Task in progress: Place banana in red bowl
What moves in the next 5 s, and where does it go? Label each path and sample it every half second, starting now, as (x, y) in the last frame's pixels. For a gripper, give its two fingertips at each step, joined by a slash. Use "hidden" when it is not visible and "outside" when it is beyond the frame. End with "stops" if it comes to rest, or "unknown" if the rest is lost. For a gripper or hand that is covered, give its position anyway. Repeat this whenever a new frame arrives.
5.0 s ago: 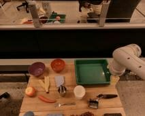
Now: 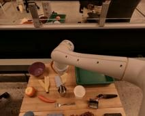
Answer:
robot's right gripper: (63, 82)/(53, 68) (58, 81)/(48, 67) (54, 80)/(45, 67) (52, 79)/(43, 68) (49, 78)/(42, 68) (48, 76)/(43, 69) (47, 72)/(43, 68) (44, 81)/(35, 70) (44, 84)/(34, 73) (47, 86)/(37, 75) (48, 88)/(37, 78)

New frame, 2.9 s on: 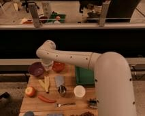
robot's right gripper: (47, 72)/(44, 68) (44, 80)/(36, 70) (43, 83)/(34, 73) (47, 85)/(37, 74) (48, 88)/(37, 78) (48, 89)/(37, 80) (47, 90)/(36, 81) (47, 90)/(37, 81) (48, 90)/(37, 80) stops

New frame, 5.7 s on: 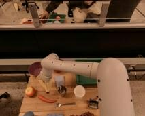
yellow banana bunch: (45, 84) (45, 84) (45, 84) (45, 84) (45, 83) (45, 79) (46, 73) (49, 65) (53, 58) (54, 58) (55, 58)
robot's right gripper: (47, 90)/(37, 80) (48, 91)/(37, 81) (48, 91)/(38, 81) (48, 91)/(38, 82) (44, 88)/(41, 85) (43, 84)/(42, 83) (44, 76)/(43, 75) (49, 67)/(49, 66) (51, 60)/(51, 59) (52, 60)/(52, 59) (53, 60)/(53, 59)

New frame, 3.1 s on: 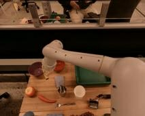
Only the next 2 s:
yellow banana bunch: (46, 71) (50, 64) (53, 58) (54, 58) (55, 58)
robot's right gripper: (45, 74)/(44, 73) (50, 64)/(49, 63) (51, 60)/(51, 59) (53, 60)/(52, 59) (53, 60)/(53, 59)

